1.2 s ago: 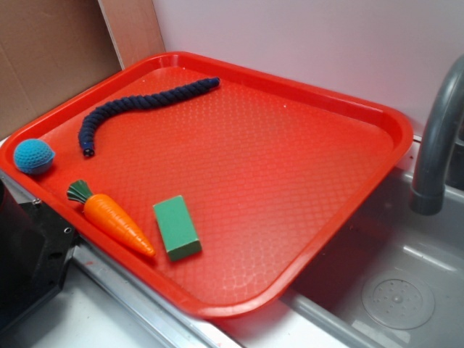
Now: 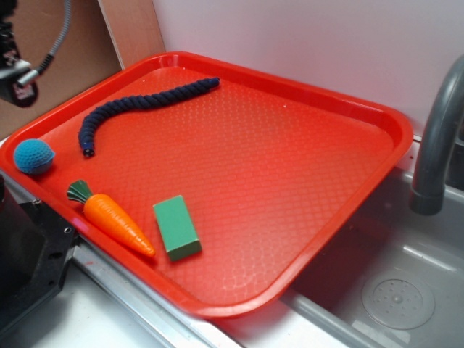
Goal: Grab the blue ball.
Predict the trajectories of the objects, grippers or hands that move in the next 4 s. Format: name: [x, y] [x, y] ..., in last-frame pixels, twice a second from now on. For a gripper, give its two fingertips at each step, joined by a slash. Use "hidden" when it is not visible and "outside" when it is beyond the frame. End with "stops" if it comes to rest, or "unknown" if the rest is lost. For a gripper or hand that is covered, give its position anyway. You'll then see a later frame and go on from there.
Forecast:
blue ball: [34, 157] [34, 157] [34, 157] [39, 160] [44, 163] [44, 165] [27, 112] hidden hidden
robot's right gripper: outside/[26, 100] outside/[29, 107] [2, 119]/[32, 136] [10, 138]/[39, 155] [29, 153]/[60, 168] [40, 164]/[61, 176] [26, 141]/[43, 148] [10, 21]/[27, 23] outside

